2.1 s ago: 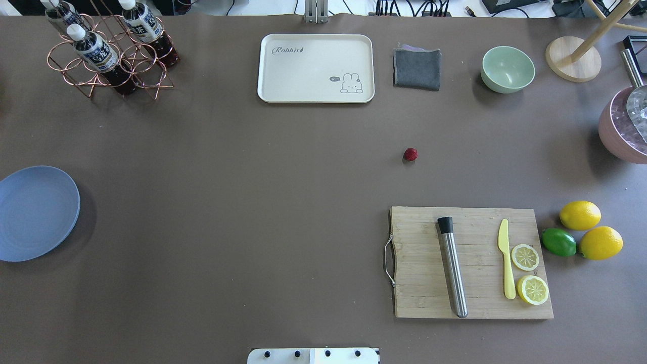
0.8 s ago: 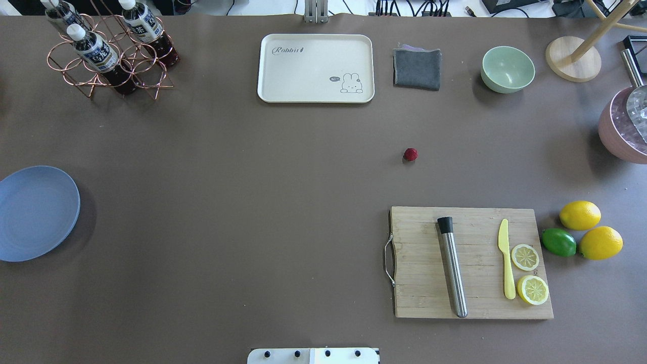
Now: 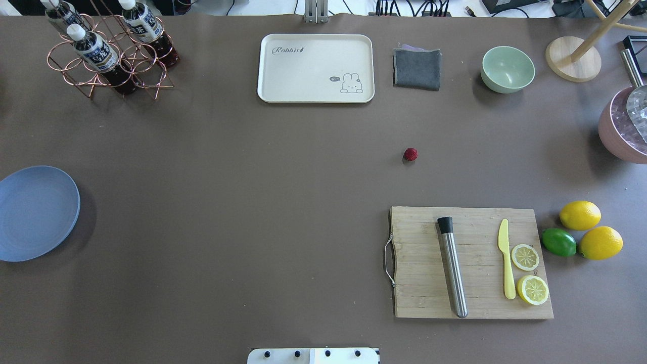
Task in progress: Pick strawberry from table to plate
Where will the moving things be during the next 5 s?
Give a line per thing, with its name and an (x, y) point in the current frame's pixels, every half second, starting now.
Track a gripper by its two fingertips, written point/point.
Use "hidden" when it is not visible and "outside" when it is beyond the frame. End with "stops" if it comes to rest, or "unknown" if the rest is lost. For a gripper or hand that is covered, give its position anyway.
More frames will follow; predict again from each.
blue plate: (27, 213) (27, 213) (27, 213) (27, 213) (27, 213) (27, 213) (27, 213) (32, 211) (54, 200) (128, 181) (230, 183)
robot's left gripper: outside outside outside outside outside outside outside/(1, 204) outside (7, 197)/(10, 197) (78, 186)/(79, 185) (185, 192)/(187, 192)
robot's right gripper: outside outside outside outside outside outside outside outside outside outside (576, 141)/(611, 136)

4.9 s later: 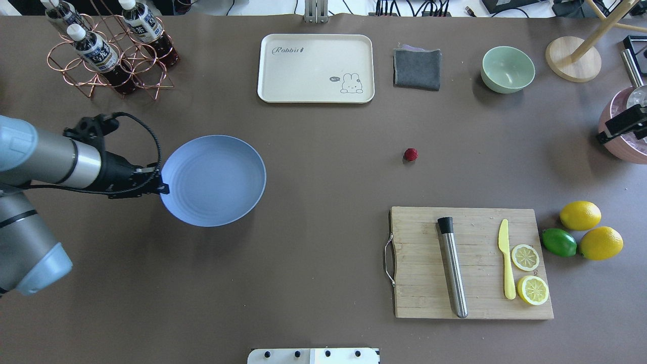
blue plate: (213, 180) (287, 197) (321, 212) (324, 215) stops
red strawberry: (410, 155) (410, 155) (410, 155) (410, 155) (410, 155) (410, 154) (409, 150) (393, 152) hidden hidden hidden
robot's left gripper: (165, 190)/(167, 189) (247, 215)/(248, 214) (277, 227)/(279, 227) (280, 230)/(281, 229) (279, 231)/(281, 230) (264, 237)/(291, 224) (261, 240)/(292, 224) (244, 222)/(276, 207) (146, 168)/(181, 162) (104, 156)/(140, 152) (101, 156)/(137, 152)
robot's right gripper: (598, 141)/(633, 136) (491, 149)/(527, 144) (424, 159)/(458, 157) (404, 159)/(435, 158) (399, 158)/(427, 157) (401, 158)/(424, 157) (405, 157)/(416, 156) (386, 150)/(398, 150) (338, 207)/(351, 207) (327, 231)/(340, 231) (318, 222)/(331, 222)

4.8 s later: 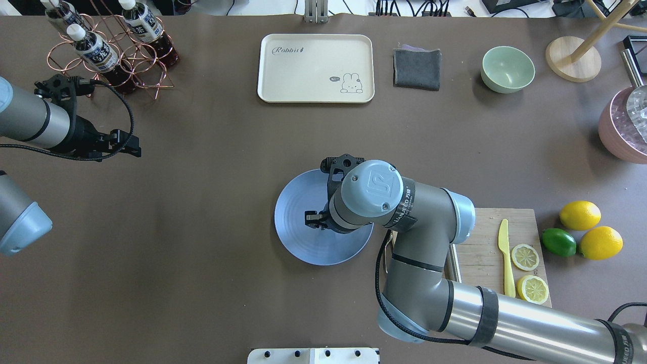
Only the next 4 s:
robot's left gripper: (101, 156)/(138, 152) (101, 156)/(137, 152) (95, 150)/(132, 147) (6, 117)/(45, 119) outside outside outside outside outside
robot's right gripper: (322, 227)/(335, 226) (317, 220)/(331, 220) (314, 201)/(351, 202) (418, 130)/(456, 133) (612, 115)/outside outside outside stops

